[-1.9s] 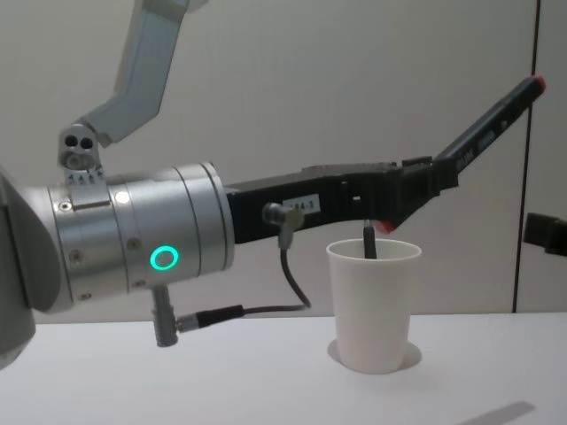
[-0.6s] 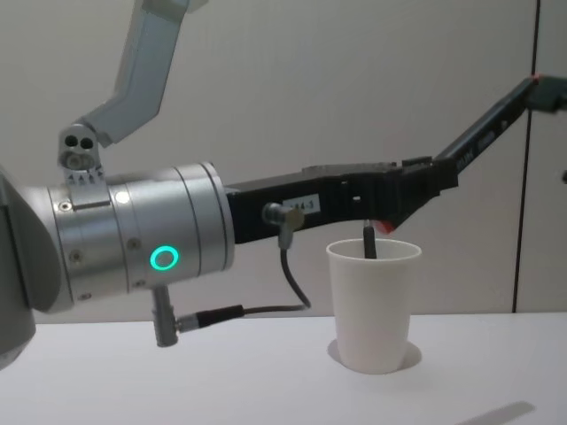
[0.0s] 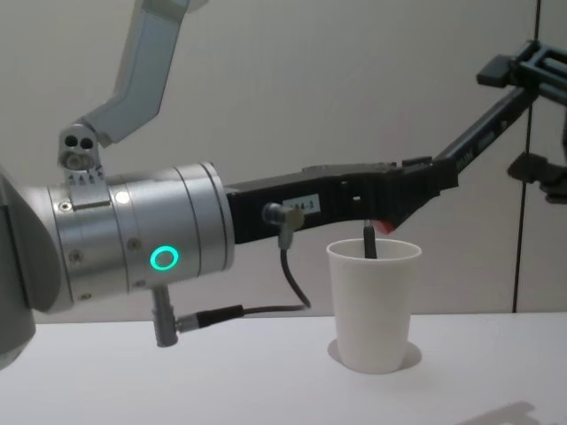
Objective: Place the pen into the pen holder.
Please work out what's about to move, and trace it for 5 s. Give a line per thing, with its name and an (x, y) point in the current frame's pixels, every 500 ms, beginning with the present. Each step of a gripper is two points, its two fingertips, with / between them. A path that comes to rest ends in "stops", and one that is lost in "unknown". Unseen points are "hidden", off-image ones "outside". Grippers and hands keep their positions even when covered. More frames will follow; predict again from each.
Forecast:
black marker with red ends: (462, 154) (462, 154) (462, 154) (462, 154) (462, 154) (462, 155) (462, 156) (462, 158) (466, 164) (469, 161) (475, 148)
left gripper: (451, 174)/(426, 167) (451, 174)/(426, 167) (451, 174)/(426, 167) (451, 174)/(426, 167) (451, 174)/(426, 167) (451, 174)/(427, 168) (452, 175)/(427, 168) (453, 175)/(426, 168) (461, 172)/(421, 167) (478, 174)/(407, 168) (488, 174)/(399, 168)
right gripper: (483, 76)/(514, 169) (456, 81)/(489, 176) (460, 77)/(495, 170) (457, 84)/(491, 166) (454, 90)/(486, 163) (458, 102)/(485, 153) (464, 114)/(486, 143) (464, 114)/(487, 142) (466, 114)/(489, 141) (469, 111)/(492, 136) (473, 97)/(496, 118)

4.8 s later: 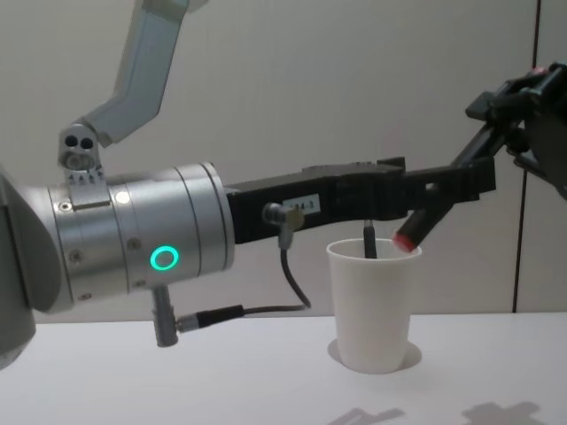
black marker with red ends: (470, 159) (482, 130) (480, 102) (457, 88) (432, 93) (424, 103) (403, 132) (381, 200) (360, 269) (355, 284) (354, 284)
right gripper: (471, 109)/(494, 133) (476, 78)/(499, 97) (467, 53)/(491, 67) (436, 46)/(464, 53) (407, 53)/(440, 50) (396, 72)/(429, 65) (374, 105)/(403, 95) (356, 120)/(391, 109) (338, 135)/(379, 123) (320, 144)/(388, 124) (338, 135)/(420, 109)

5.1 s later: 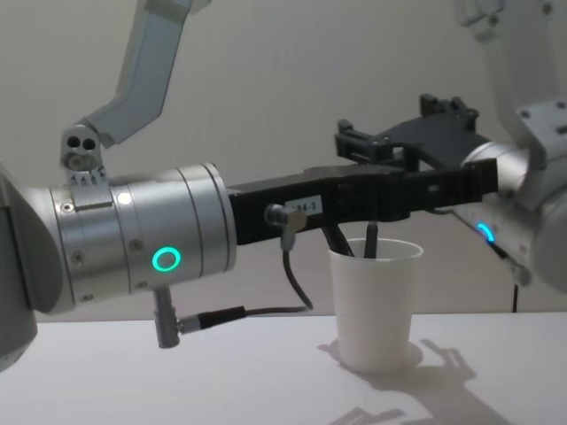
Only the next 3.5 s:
left gripper: (491, 176)/(400, 170) (488, 176)/(399, 169) (470, 184)/(382, 174) (452, 192)/(366, 180) (434, 200)/(349, 185) (368, 215)/(286, 193) (311, 219)/(229, 192) (283, 219)/(201, 189)
right gripper: (343, 132)/(427, 105) (389, 134)/(476, 106) (417, 148)/(504, 122) (444, 163)/(532, 138) (472, 177)/(560, 153) (484, 217)/(565, 200) (489, 233)/(565, 220) (489, 233)/(565, 220)

